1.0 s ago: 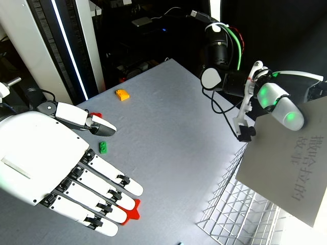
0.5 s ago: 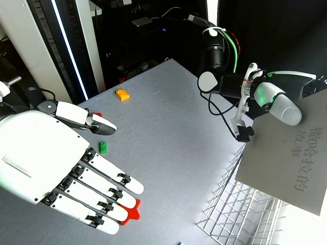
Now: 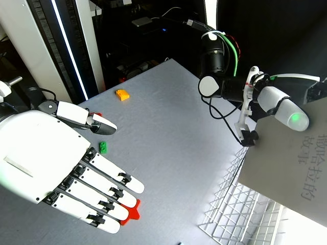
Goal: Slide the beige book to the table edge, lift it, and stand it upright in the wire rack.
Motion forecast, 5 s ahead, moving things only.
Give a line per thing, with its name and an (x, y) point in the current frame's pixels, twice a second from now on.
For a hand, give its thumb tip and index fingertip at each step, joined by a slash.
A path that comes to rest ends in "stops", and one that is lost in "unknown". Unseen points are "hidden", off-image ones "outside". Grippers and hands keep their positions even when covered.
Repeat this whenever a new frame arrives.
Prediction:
beige book: (295, 161) (293, 158) (291, 154) (288, 155) (286, 163) (284, 171) (279, 185) (283, 188) (287, 193) (279, 204) (284, 198)
left robot hand: (116, 130)/(143, 190) (118, 127)/(145, 188) (120, 125)/(148, 185) (121, 124)/(150, 182) (123, 123)/(152, 181) (125, 121)/(155, 179) (126, 119)/(157, 175) (126, 119)/(157, 175) (130, 115)/(161, 170) stops
right robot hand: (305, 127)/(326, 145) (298, 125)/(323, 142) (292, 124)/(319, 139) (285, 126)/(315, 139) (277, 133)/(310, 145) (269, 141)/(305, 151) (261, 149)/(298, 162) (273, 152)/(305, 166) (279, 157)/(310, 171) (267, 173)/(302, 184) (274, 167)/(309, 179)

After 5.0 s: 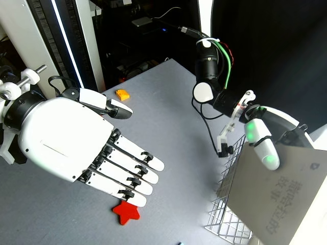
beige book: (284, 198) (286, 184) (278, 166) (272, 152) (269, 150) (269, 151) (270, 152) (270, 152) (270, 152) (267, 151) (264, 150)
left robot hand: (132, 113)/(163, 168) (132, 113)/(164, 167) (133, 112)/(164, 166) (133, 111)/(165, 166) (133, 111)/(165, 165) (133, 110)/(165, 163) (133, 108)/(165, 161) (133, 106)/(166, 158) (132, 104)/(166, 155) (132, 103)/(162, 153) (132, 103)/(162, 153)
right robot hand: (274, 167)/(309, 179) (282, 155)/(317, 166) (278, 142)/(313, 153) (293, 100)/(314, 146) (287, 89)/(314, 143) (285, 87)/(321, 140) (297, 80)/(326, 132) (287, 80)/(326, 125) (260, 80)/(319, 120) (244, 75)/(306, 112) (252, 62)/(314, 91)

